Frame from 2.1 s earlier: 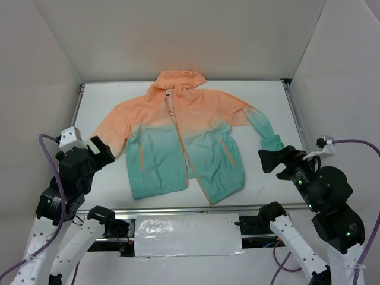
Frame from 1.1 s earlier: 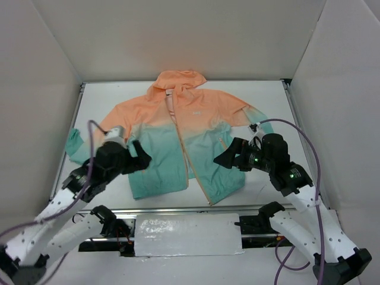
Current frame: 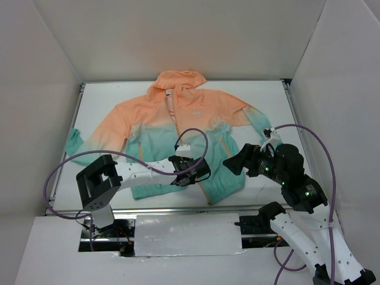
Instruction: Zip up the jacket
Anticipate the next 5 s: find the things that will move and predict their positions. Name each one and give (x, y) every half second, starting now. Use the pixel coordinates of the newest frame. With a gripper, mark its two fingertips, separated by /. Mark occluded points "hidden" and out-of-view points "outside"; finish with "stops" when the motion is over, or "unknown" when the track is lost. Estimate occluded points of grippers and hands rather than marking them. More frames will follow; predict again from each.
robot's left gripper: (176, 179)/(187, 178) (176, 183)/(186, 183) (183, 183)/(183, 183) (181, 182)/(181, 182) (179, 181)/(179, 181) (182, 179)/(182, 179) (179, 181)/(184, 180) (177, 187)/(187, 186) (177, 189)/(186, 188) (179, 187)/(185, 187) (180, 187)/(183, 187)
robot's right gripper: (224, 161)/(238, 161) (223, 162)/(237, 162) (222, 163)/(237, 163) (214, 165)/(227, 166) (192, 166)/(200, 169) (179, 173)/(183, 176) (182, 175)/(182, 175) (186, 177)/(186, 177) (182, 180)/(182, 180) (179, 181)/(179, 181) (177, 182)/(177, 182)

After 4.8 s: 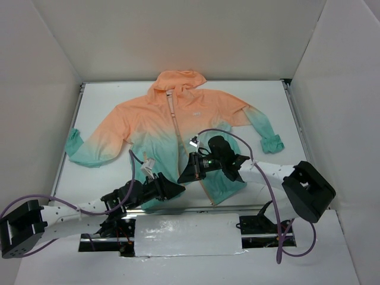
robot's right gripper: (178, 181)/(178, 181) (177, 182)/(177, 182) (177, 183)/(177, 183) (176, 183)/(180, 184) (179, 185)/(179, 185) (180, 184)/(180, 184) (181, 185)/(181, 185) (181, 184)/(181, 184) (180, 181)/(185, 179) (182, 185)/(184, 184) (181, 184)/(183, 184)

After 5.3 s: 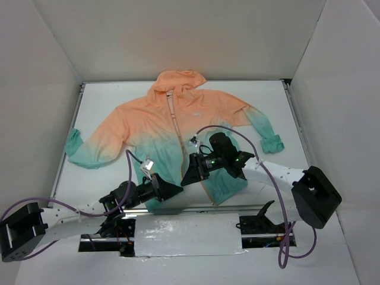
robot's left gripper: (182, 188)/(182, 188) (182, 188)/(182, 188) (181, 187)/(183, 188) (183, 189)/(184, 189) (183, 189)/(183, 189) (179, 190)/(179, 190) (177, 191)/(177, 191) (179, 192)/(179, 192) (179, 192)/(179, 192) (177, 191)/(177, 191) (178, 180)/(178, 180)
robot's right gripper: (181, 184)/(183, 184) (182, 185)/(182, 185) (184, 187)/(184, 187) (185, 188)/(185, 188) (183, 187)/(192, 183) (208, 182)/(217, 180) (215, 194)/(224, 191) (216, 199)/(224, 196) (216, 202)/(219, 201) (205, 198)/(205, 198) (187, 189)/(187, 189)

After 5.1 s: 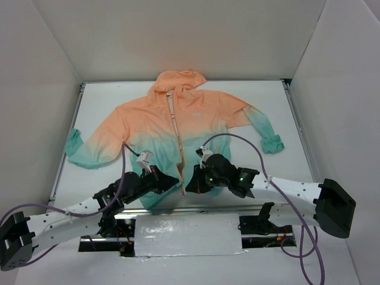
robot's right gripper: (187, 188)/(187, 188) (189, 182)/(189, 182) stops

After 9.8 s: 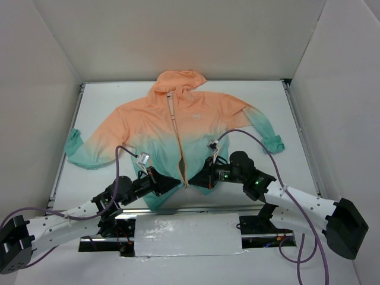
robot's left gripper: (180, 180)/(180, 180) (180, 181)/(180, 181) (181, 181)/(181, 181) (181, 181)/(181, 181) (183, 182)/(183, 182) (185, 187)/(185, 187) (189, 197)/(189, 197) (188, 201)/(188, 201) stops
robot's right gripper: (189, 180)/(189, 180) (189, 178)/(189, 178) (187, 175)/(187, 175) (189, 173)/(189, 173) (190, 174)/(190, 174) (193, 180)/(193, 180) (195, 190)/(195, 190) (192, 187)/(197, 187) (192, 189)/(199, 188) (194, 209)/(200, 208) (193, 207)/(198, 208)

